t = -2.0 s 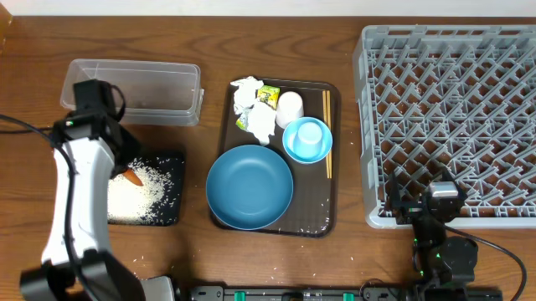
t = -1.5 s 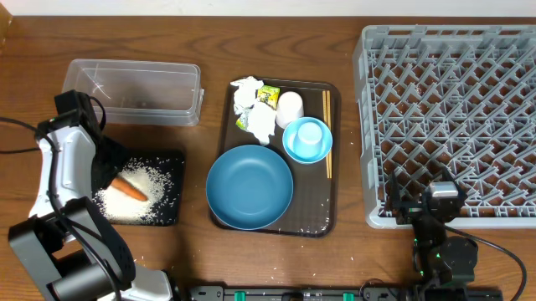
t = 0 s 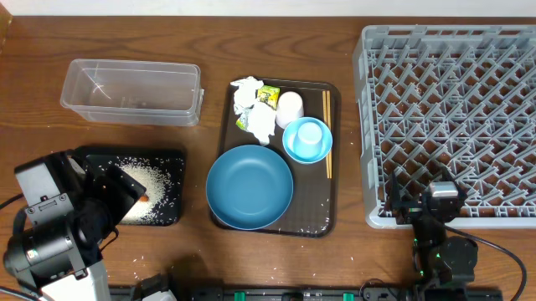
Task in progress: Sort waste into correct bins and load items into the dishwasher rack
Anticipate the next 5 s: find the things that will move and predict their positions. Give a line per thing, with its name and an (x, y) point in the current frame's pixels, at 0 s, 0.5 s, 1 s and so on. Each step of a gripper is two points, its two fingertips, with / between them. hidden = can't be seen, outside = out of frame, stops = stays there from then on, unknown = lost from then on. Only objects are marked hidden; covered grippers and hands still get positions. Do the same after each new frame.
robot's right gripper: (392, 172)/(440, 169) (392, 172)/(440, 169) (363, 184)/(400, 168) (345, 229)/(346, 206) (352, 234)/(352, 206) (355, 178)/(378, 172) (278, 178)/(311, 155) (235, 221)/(265, 192) (227, 234)/(250, 206) (228, 239)/(246, 215) (232, 230)/(238, 223)

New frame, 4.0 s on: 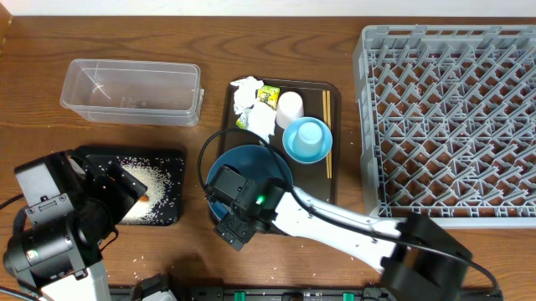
large dark blue plate: (250, 187) (250, 187) (250, 187) (254, 184) (285, 157) (408, 98) (448, 52) (420, 40) (426, 48) (449, 58) (449, 58)
robot's right gripper: (227, 234)/(250, 206) (228, 239)/(246, 215) (232, 230)/(238, 223) (219, 218)/(219, 218) (248, 169)/(248, 169) (381, 93)/(381, 93) (431, 53)/(431, 53) (416, 54)/(416, 54) (429, 56)/(429, 56) (467, 62)/(471, 67) (513, 62)/outside

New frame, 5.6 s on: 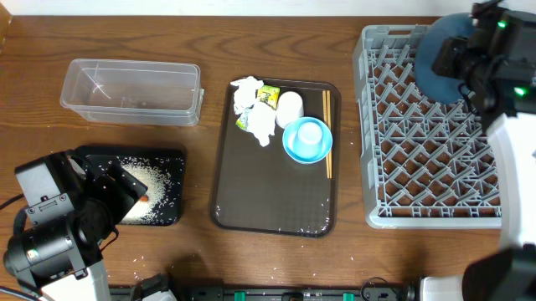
large dark blue plate: (449, 58) (454, 66) (462, 79) stops
light blue cup: (309, 136) (309, 136) (309, 136) (309, 136) (309, 136) (309, 136) (310, 139) (376, 94) (503, 100) (509, 126) (501, 132)
robot's right gripper: (444, 43)/(444, 43) (464, 54)/(464, 54) (479, 50)/(504, 59) (398, 77)/(437, 82) (295, 132)/(334, 125) (293, 136)/(331, 132) (302, 139)/(323, 137) (397, 66)/(424, 72) (515, 89)/outside (508, 103)/outside (451, 89)/(480, 110)

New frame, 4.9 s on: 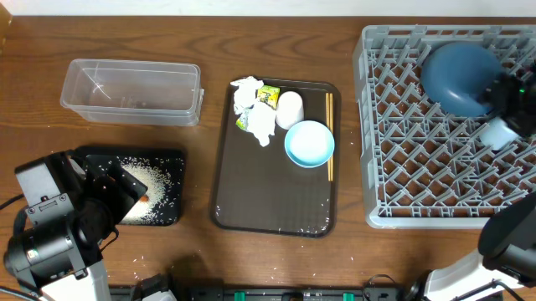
pale pink cup: (290, 110) (290, 110) (290, 110) (290, 110) (290, 110) (290, 110) (290, 110) (300, 82) (476, 67) (479, 111) (472, 133)
robot's right gripper: (475, 97)/(505, 120) (325, 84)/(364, 85) (280, 98)/(317, 94) (271, 102)/(305, 98) (275, 104)/(303, 101) (276, 106)/(304, 103) (280, 105)/(301, 103) (302, 64)/(325, 62) (487, 51)/(518, 62) (495, 98)/(519, 111) (477, 110)/(506, 127)

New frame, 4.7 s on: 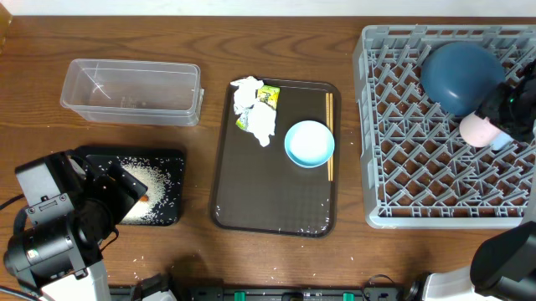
pale pink cup: (480, 129) (468, 135) hidden (463, 137) stops
small light blue bowl: (309, 144) (309, 144) (309, 144) (309, 144) (308, 145) (295, 144) (325, 140) (386, 136) (432, 142) (474, 143) (499, 143)
robot's right gripper: (483, 110)/(506, 123) (476, 109)/(505, 126) (397, 87)/(423, 96) (289, 127)/(316, 121) (274, 154)/(288, 150) (276, 153)/(276, 153) (312, 111)/(312, 111) (401, 118)/(401, 118) (433, 135)/(433, 135) (493, 133)/(493, 133) (510, 135)/(510, 135)

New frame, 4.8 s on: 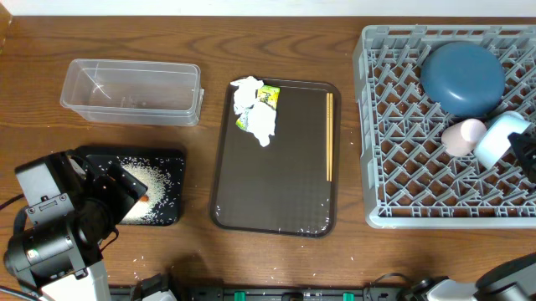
small light blue bowl: (501, 140) (497, 147) (501, 160) (500, 177) stops
robot's right gripper: (513, 135)/(513, 135) (507, 138)/(507, 138) (530, 151)/(527, 165) outside (425, 136)/(450, 150) (321, 150)/(358, 147) (288, 104)/(328, 100) (292, 121)/(326, 119) stops

